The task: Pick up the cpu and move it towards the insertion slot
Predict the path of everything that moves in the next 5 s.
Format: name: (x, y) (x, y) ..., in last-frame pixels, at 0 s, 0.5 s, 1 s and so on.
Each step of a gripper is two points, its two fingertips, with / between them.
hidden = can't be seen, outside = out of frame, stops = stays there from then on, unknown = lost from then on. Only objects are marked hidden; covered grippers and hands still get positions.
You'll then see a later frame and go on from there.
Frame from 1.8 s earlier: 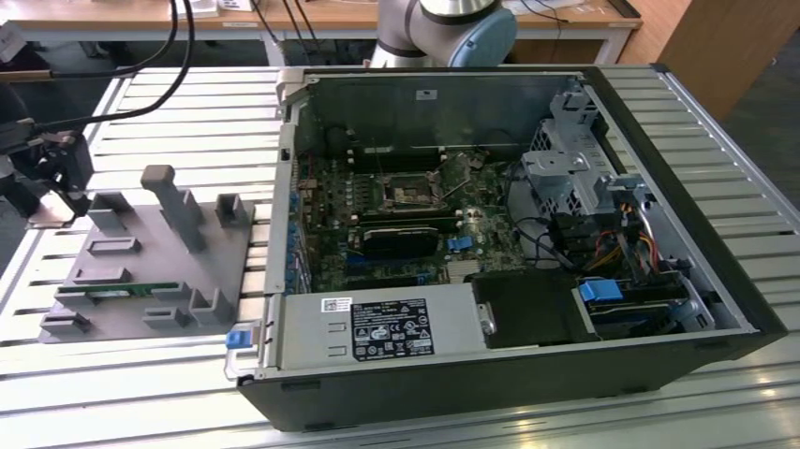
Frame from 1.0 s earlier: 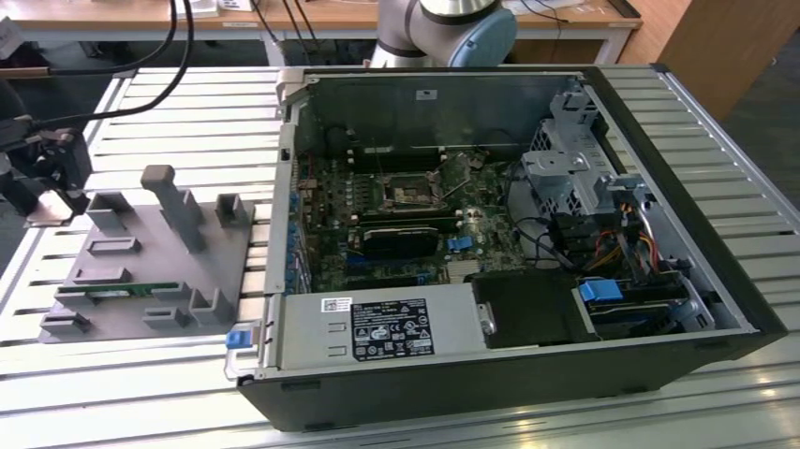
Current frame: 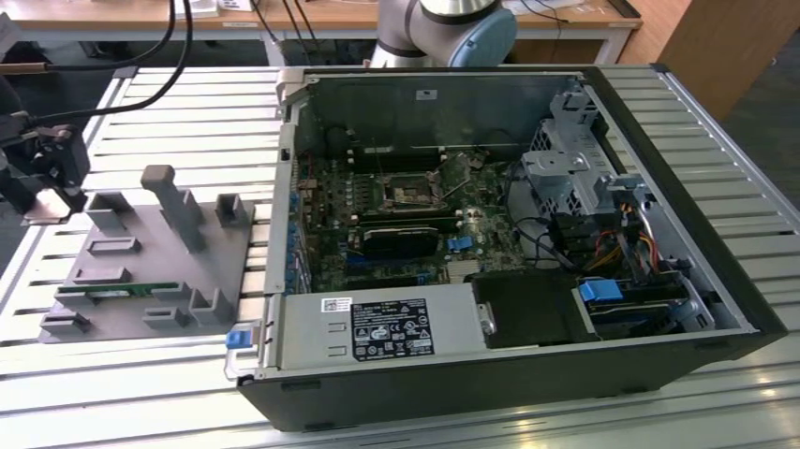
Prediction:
square silver CPU: (46, 207) (45, 205) (44, 204) (42, 203) (39, 199) (36, 196) (31, 192) (27, 187) (22, 182) (18, 177) (14, 171)
gripper: (75, 206)/(31, 207) (74, 205)/(30, 206) (73, 203)/(29, 204) (71, 201)/(27, 202) (68, 198)/(23, 198) (65, 194)/(20, 195) (62, 190)/(16, 191) (59, 186)/(12, 187) (55, 182)/(8, 183) (51, 177)/(4, 178) (48, 173)/outside

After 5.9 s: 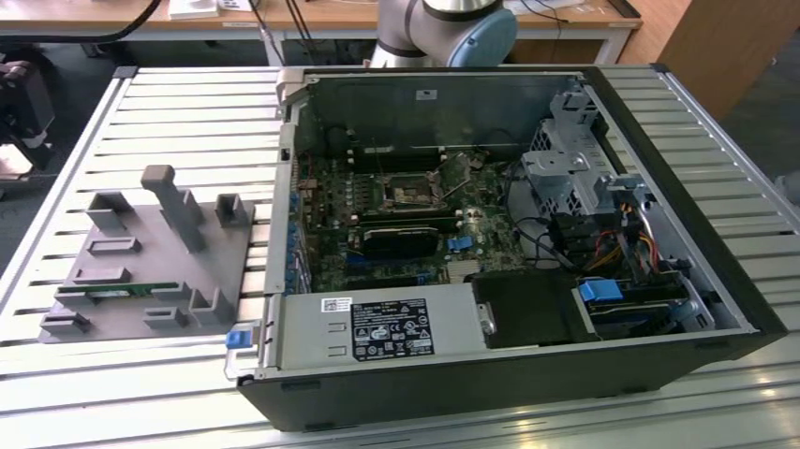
square silver CPU: (6, 161) hidden hidden hidden hidden hidden hidden (1, 120) (4, 120) (13, 121) (24, 121)
gripper: (38, 161)/outside (31, 153)/outside (26, 146)/outside (19, 137)/outside (11, 127)/outside (8, 121)/outside (16, 121)/outside (26, 121)/outside (35, 120)/outside (48, 120)/outside (59, 120)/(5, 120)

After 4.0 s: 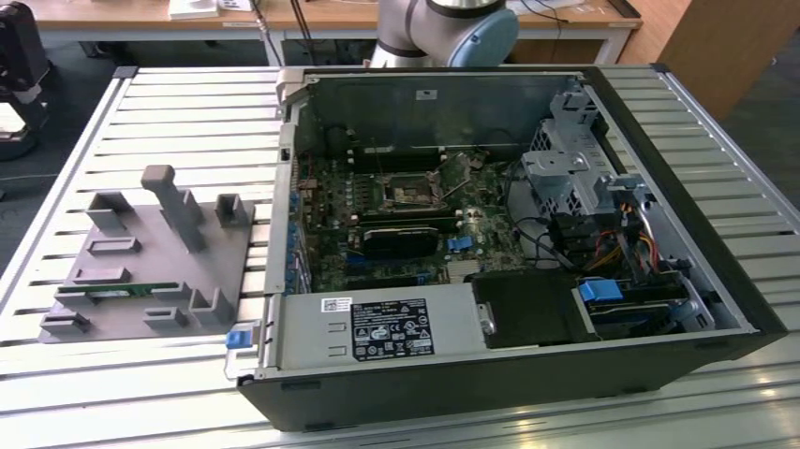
square silver CPU: (4, 120) (13, 121) (24, 121) (37, 120) (51, 120) (64, 120) (77, 119) (90, 118) (103, 118) (116, 117) (127, 117)
gripper: (35, 120)/outside (48, 120)/outside (59, 120)/(5, 120) (70, 120)/(17, 120) (86, 119)/(33, 119) (100, 119)/(48, 119) (113, 118)/(61, 118) (125, 118)/(74, 118) (137, 117)/(85, 117) (148, 117)/(96, 117) (159, 116)/(108, 116)

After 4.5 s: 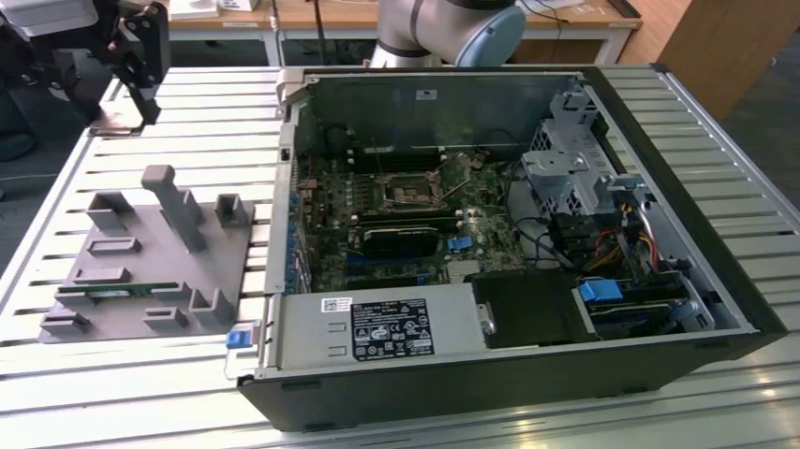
square silver CPU: (116, 117) (127, 117) (138, 116) (149, 115) (160, 115) (170, 114) (180, 114) (190, 113) (200, 111) (209, 109) (218, 108)
gripper: (148, 117)/(96, 117) (159, 116)/(108, 116) (170, 116)/(119, 116) (180, 115)/(129, 115) (190, 114)/(140, 115) (200, 114)/(150, 114) (210, 113)/(161, 113) (219, 112)/(170, 112) (229, 110)/(180, 110) (237, 109)/(189, 109) (246, 107)/(198, 107)

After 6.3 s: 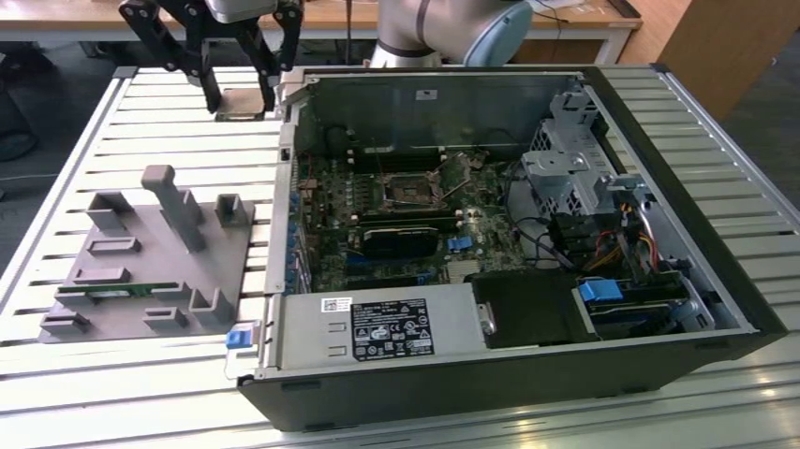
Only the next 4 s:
square silver CPU: (240, 104) (250, 103) (259, 103) (267, 102) (274, 102) (288, 100) (298, 99) (310, 95) (318, 94)
gripper: (269, 104)/(222, 104) (278, 103)/(231, 103) (287, 103)/(240, 103) (295, 103)/(248, 103) (302, 102)/(256, 102) (314, 101)/(268, 101) (325, 98)/(279, 98) (335, 96)/(290, 96) (345, 93)/(300, 93)

